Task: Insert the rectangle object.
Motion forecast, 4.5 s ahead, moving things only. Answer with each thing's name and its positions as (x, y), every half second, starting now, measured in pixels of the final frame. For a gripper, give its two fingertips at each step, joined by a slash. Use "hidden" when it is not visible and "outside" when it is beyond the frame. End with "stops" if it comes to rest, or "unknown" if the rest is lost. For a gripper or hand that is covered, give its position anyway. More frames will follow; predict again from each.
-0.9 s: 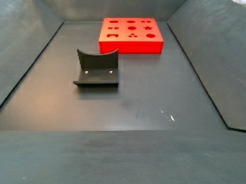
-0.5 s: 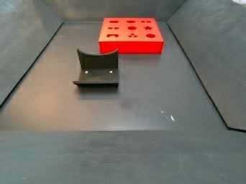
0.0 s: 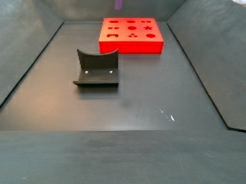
purple rectangular peg: (118, 3) (117, 6) (115, 7) (114, 8) (115, 9) (115, 9) (111, 10) (113, 11) (113, 12) (114, 18)
robot gripper: outside outside outside outside outside (115, 3)/(115, 1) (111, 4)/(111, 2) (112, 5)/(112, 3) (113, 8)/(113, 5) (114, 16)/(114, 13)

